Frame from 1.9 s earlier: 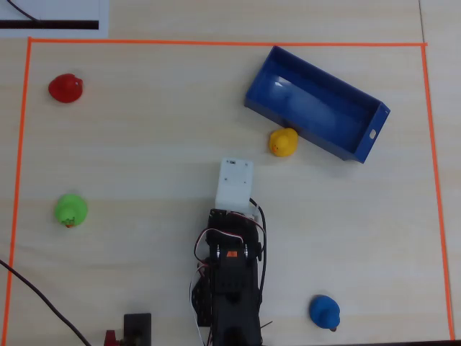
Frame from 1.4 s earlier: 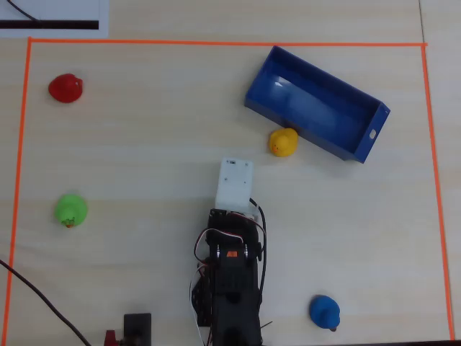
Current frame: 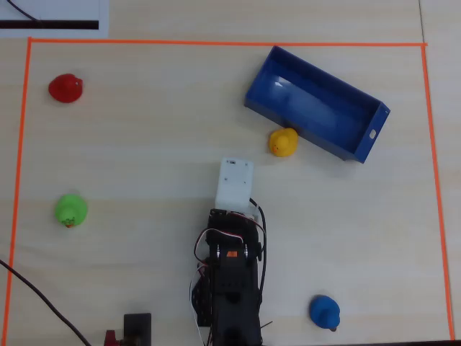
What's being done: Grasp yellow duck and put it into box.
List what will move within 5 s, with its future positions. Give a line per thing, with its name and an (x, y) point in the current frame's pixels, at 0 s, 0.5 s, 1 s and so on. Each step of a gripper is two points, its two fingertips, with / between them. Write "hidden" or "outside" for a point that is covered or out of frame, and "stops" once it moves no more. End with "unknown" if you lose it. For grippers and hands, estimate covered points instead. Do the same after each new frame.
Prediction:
yellow rubber duck: (283, 142) (283, 142) (283, 142) hidden hidden hidden (284, 142) (288, 142) (296, 144) (307, 138) (317, 123)
gripper: (230, 214)/(230, 214) (230, 214)/(230, 214) (230, 214)/(230, 214) (234, 184)/(234, 184) (261, 153)/(250, 147) (273, 151)/(254, 139) (288, 147)/(270, 132) (292, 148)/(274, 133) (294, 146)/(289, 142) (314, 175)/(311, 169) (319, 119)/(316, 114)

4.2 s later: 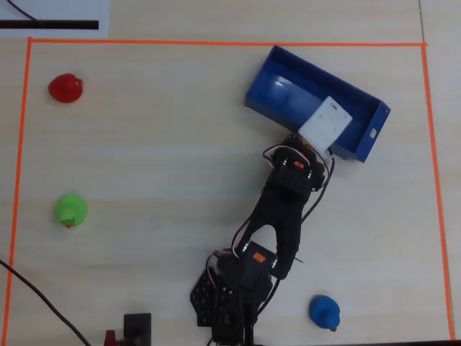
yellow rubber duck: (300, 146) (311, 133) (321, 113) (320, 105) (314, 105) (310, 105) (306, 107) (302, 108) stops
gripper: (300, 153)/(296, 149) (312, 152)/(309, 146) (324, 104)/(320, 99) (319, 106)/(315, 101) (317, 109)/(309, 99) (324, 99)/(311, 76) (318, 92)/(308, 74) (256, 177)/(256, 177) (239, 211)/(239, 211) stops

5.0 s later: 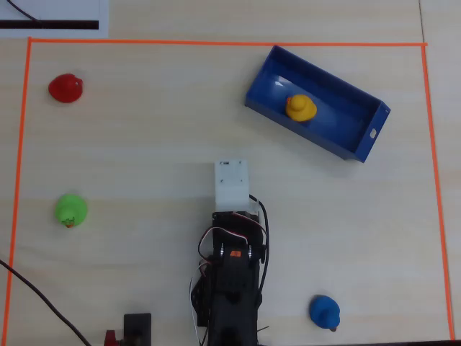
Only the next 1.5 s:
gripper: (236, 213)/(236, 213) (222, 214)/(222, 214) stops

